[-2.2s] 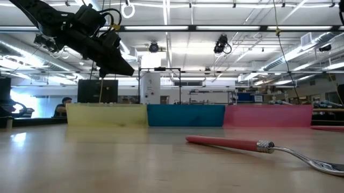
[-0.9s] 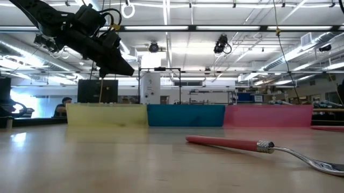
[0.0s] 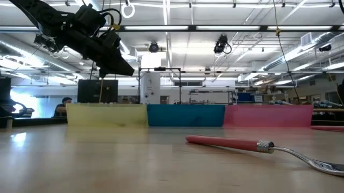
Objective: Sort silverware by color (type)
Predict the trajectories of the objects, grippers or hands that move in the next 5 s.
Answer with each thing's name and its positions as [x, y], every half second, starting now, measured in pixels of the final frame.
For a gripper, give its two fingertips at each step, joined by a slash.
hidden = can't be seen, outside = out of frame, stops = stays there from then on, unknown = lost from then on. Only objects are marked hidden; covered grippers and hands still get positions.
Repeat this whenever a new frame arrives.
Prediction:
pink-handled fork: hidden hidden hidden [248, 82] [248, 81] [254, 98] [262, 108] [266, 112] hidden hidden hidden
robot's right gripper: outside [342, 101]/[342, 101] [269, 70]/[269, 70] [256, 57]/[257, 57] [260, 58]/[260, 58] [262, 81]/[262, 81] [270, 93]/[271, 93] [274, 100]/[278, 101] [272, 101]/[279, 102] [260, 95]/[268, 97] [238, 68]/[242, 73]

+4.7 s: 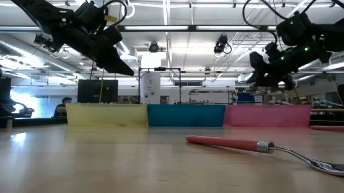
robot's left gripper: [133, 74]/[133, 73] [122, 80]/[121, 76] [62, 89]/[61, 82] outside outside outside outside outside outside outside outside
robot's right gripper: [247, 83]/[253, 87] [237, 67]/[241, 72] [235, 66]/[238, 71] [232, 61]/[235, 67] [232, 56]/[234, 61] [232, 53]/[233, 58] stops

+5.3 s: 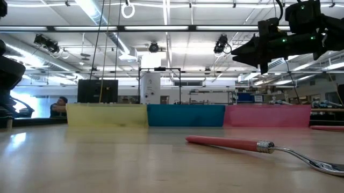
yellow-handled fork: hidden hidden hidden hidden hidden hidden hidden hidden [10, 132] [37, 126] [60, 122]
robot's left gripper: outside outside outside outside outside outside outside outside [18, 123]/[18, 122] [55, 110]/[55, 110] [86, 102]/[86, 102]

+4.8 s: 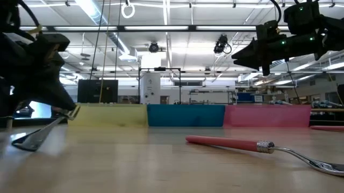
yellow-handled fork: [48, 128] [78, 112] [108, 96] [138, 80] [126, 83] [115, 85] [110, 97] [106, 106] [108, 108] [109, 110] hidden
robot's left gripper: [74, 107]/[74, 107] [104, 90]/[104, 90] [121, 74]/[121, 74] [123, 64]/[123, 64] [117, 50]/[117, 50] [102, 65]/[102, 65] [101, 82]/[101, 82] [99, 95]/[100, 94] [99, 101]/[102, 99] [99, 98]/[103, 97] [107, 95]/[111, 94]
robot's right gripper: [231, 57]/[233, 62] [231, 56]/[233, 61] [231, 49]/[233, 54] [235, 26]/[237, 31] [235, 28]/[236, 32] [234, 29]/[236, 33] [235, 27]/[236, 32] [236, 23]/[238, 28] [236, 23]/[238, 28] [236, 24]/[237, 29] [235, 26]/[237, 30]

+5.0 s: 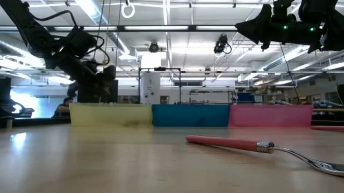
robot's left gripper: [107, 95]/[111, 94] [133, 77]/[135, 74] [141, 65]/[141, 61] [161, 49]/[161, 45] [125, 53]/[125, 47] [68, 58]/[68, 54] [13, 50]/[13, 44] outside outside outside outside
robot's right gripper: [235, 26]/[237, 30] [234, 29]/[236, 33] [234, 29]/[236, 33] [233, 26]/[234, 31] [236, 7]/[233, 16] outside/[238, 1] outside outside/[234, 6] outside/[229, 9] outside outside

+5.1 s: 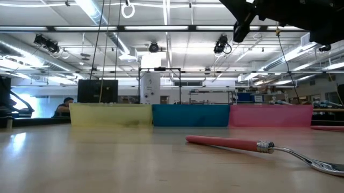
robot's left gripper: outside outside outside outside outside outside outside outside outside outside [59, 68]/[59, 68]
robot's right gripper: outside outside outside outside outside/[213, 1] outside/[213, 0] outside outside/[213, 0] outside/[213, 1] outside/[213, 0] outside

